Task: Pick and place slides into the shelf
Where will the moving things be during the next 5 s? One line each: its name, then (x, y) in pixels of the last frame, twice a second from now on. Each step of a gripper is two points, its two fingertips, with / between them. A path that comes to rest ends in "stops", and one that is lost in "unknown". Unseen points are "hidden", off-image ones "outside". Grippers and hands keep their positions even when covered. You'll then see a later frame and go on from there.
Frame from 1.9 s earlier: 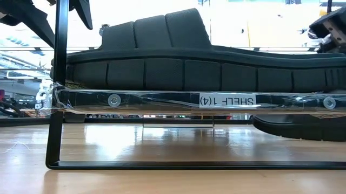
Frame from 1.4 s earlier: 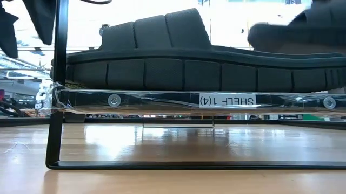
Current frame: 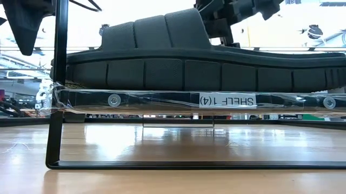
robot's left gripper: outside/(27, 56) outside/(27, 56) outside/(25, 56) outside/(25, 56) outside/(25, 56) outside/(25, 56) outside/(28, 56) (0, 61)/(29, 56) (1, 61)/(30, 56) (5, 61)/(34, 56) (4, 61)/(34, 57)
robot's right gripper: (184, 27)/(184, 28) (182, 32)/(182, 32) (173, 40)/(173, 40) (173, 48)/(173, 48) (174, 50)/(174, 51) (175, 49)/(175, 50) (172, 44)/(178, 55) (172, 43)/(178, 56) (176, 43)/(183, 56) (185, 46)/(192, 59) (194, 43)/(201, 55)

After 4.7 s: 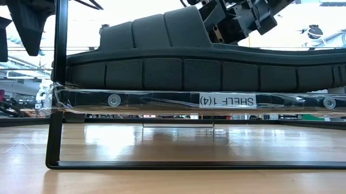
robot's left gripper: (5, 61)/(34, 56) (5, 61)/(34, 56) (5, 60)/(36, 53) (50, 27)/(71, 8) outside outside (63, 5)/outside (77, 20)/outside (77, 34)/(73, 12) (81, 41)/(76, 22) (83, 50)/(80, 33)
robot's right gripper: (185, 46)/(192, 59) (211, 41)/(217, 54) (256, 43)/(261, 54) (258, 14)/(259, 24) outside outside outside outside outside outside (301, 9)/(292, 18)

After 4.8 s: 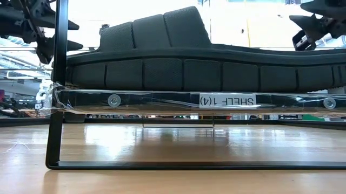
robot's left gripper: (83, 45)/(79, 28) (85, 62)/(81, 46) (87, 70)/(83, 56) (88, 71)/(84, 56) (88, 75)/(87, 62) stops
robot's right gripper: (301, 8)/(293, 17) (299, 18)/(290, 27) (298, 17)/(290, 26) (289, 31)/(282, 39) (285, 39)/(279, 46) stops

